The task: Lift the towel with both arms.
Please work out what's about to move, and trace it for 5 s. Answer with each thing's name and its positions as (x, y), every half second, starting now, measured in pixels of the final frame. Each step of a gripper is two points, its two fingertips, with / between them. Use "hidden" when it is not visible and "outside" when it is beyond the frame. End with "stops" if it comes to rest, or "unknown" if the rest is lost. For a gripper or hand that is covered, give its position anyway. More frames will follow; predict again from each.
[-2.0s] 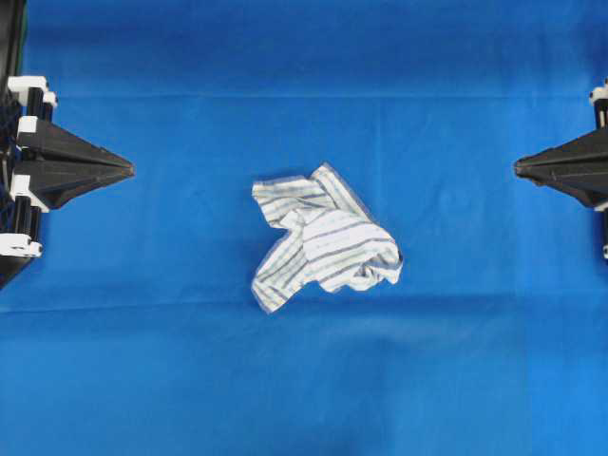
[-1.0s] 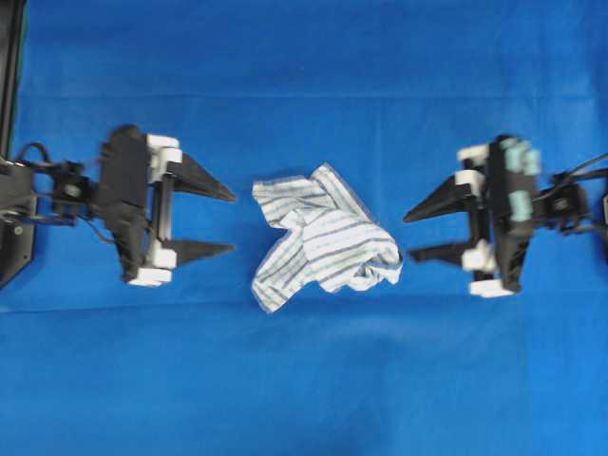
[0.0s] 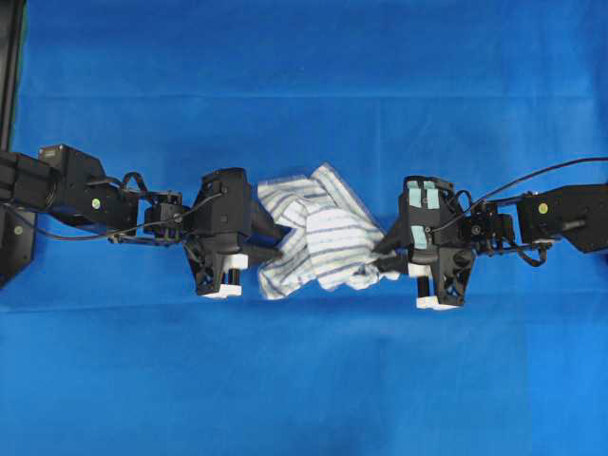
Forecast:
blue-striped white towel: (321, 234) (318, 234) (311, 203) (312, 172) (315, 149) (312, 155) (334, 204) stops
robot's left gripper: (281, 235)/(280, 257) (272, 227)/(272, 232) (254, 174)/(254, 179) (241, 127)/(241, 133) (238, 108)/(238, 115) (227, 84)/(227, 121) (223, 50)/(224, 152) (261, 136)/(255, 219) (282, 182)/(276, 248) (289, 200)/(282, 260) (279, 228)/(278, 235)
robot's right gripper: (378, 275)/(377, 240) (378, 264)/(377, 243) (383, 218)/(383, 194) (390, 165)/(391, 135) (397, 133)/(399, 100) (398, 132)/(402, 80) (396, 138)/(405, 43) (405, 219)/(407, 144) (402, 253)/(403, 192) (397, 268)/(397, 212) (395, 241)/(396, 223)

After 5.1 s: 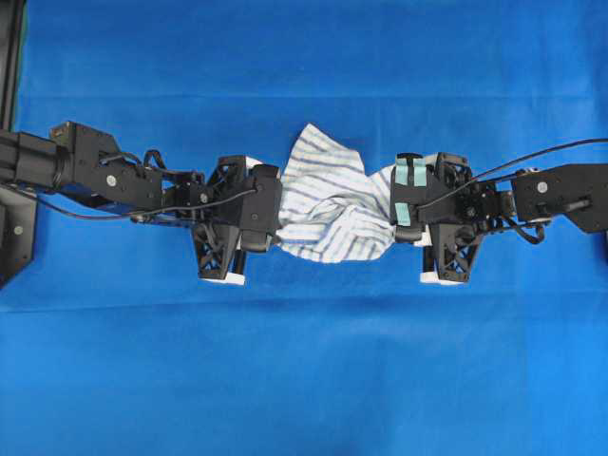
blue-striped white towel: (333, 200) (316, 149) (300, 98) (288, 64) (283, 57) (281, 167) (281, 167) (281, 167) (282, 167) (283, 166) (284, 158)
robot's left gripper: (278, 226)/(277, 232) (275, 187)/(275, 195) (251, 110)/(251, 119) (216, 48)/(218, 59) (217, 46)/(219, 58) (215, 13)/(223, 107) (226, 91)/(230, 168) (233, 137)/(237, 201) (245, 158)/(248, 215) (244, 181)/(245, 195) (240, 180)/(240, 188)
robot's right gripper: (395, 241)/(396, 223) (384, 212)/(386, 191) (381, 109)/(387, 85) (375, 45)/(383, 16) (374, 47)/(385, 8) (368, 72)/outside (363, 154)/(375, 79) (347, 210)/(352, 149) (342, 222)/(346, 168) (343, 205)/(345, 177) (344, 190)/(346, 172)

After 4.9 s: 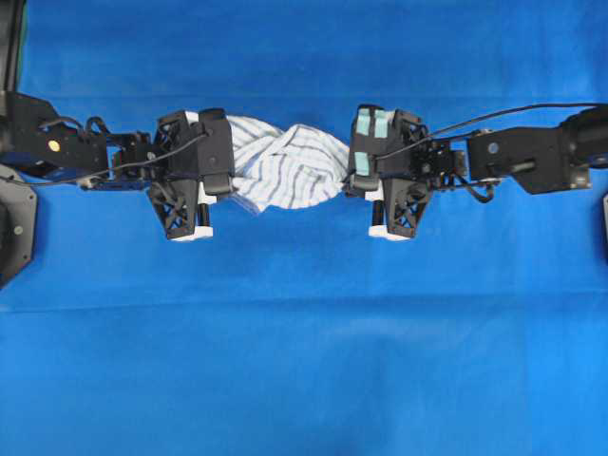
blue-striped white towel: (283, 164) (288, 137) (293, 107) (297, 69) (303, 81) (311, 131) (316, 171) (316, 171) (316, 171) (318, 169) (313, 161)
robot's left gripper: (242, 183)/(242, 191) (238, 151)/(239, 160) (237, 98)/(238, 109) (241, 47)/(242, 61) (251, 42)/(252, 56) (255, 12)/(260, 114) (265, 74)/(269, 158) (274, 133)/(277, 201) (284, 190)/(282, 248) (281, 201)/(280, 245) (266, 199)/(266, 207)
robot's right gripper: (344, 195)/(346, 178) (359, 151)/(363, 130) (396, 75)/(403, 49) (429, 21)/outside (430, 25)/outside (424, 55)/outside (412, 113)/(430, 31) (393, 179)/(402, 114) (382, 208)/(388, 153) (379, 207)/(384, 158) (380, 182)/(382, 166)

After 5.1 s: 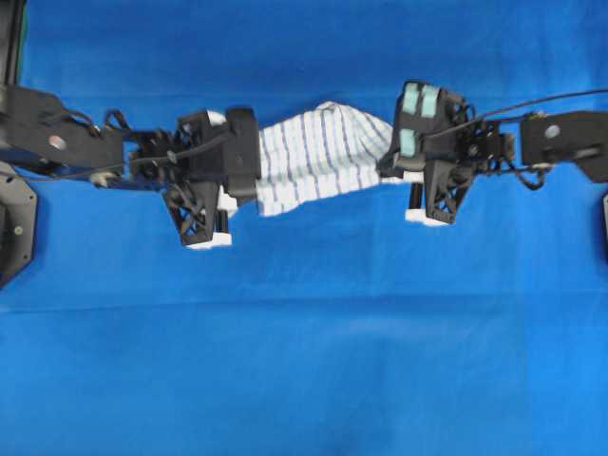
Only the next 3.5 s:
blue-striped white towel: (312, 159) (297, 143) (299, 67) (302, 65) (308, 107) (314, 150) (315, 160) (315, 160)
robot's left gripper: (264, 188)/(264, 196) (252, 123)/(252, 133) (221, 30)/(222, 44) (214, 6)/(216, 21) outside/(235, 63) outside/(215, 88) (221, 48)/(229, 135) (230, 96)/(237, 167)
robot's right gripper: (379, 174)/(381, 157) (394, 98)/(399, 77) (426, 2)/outside outside (419, 25)/outside (409, 53)/outside (397, 130)/(410, 50) (404, 162)/(414, 96)

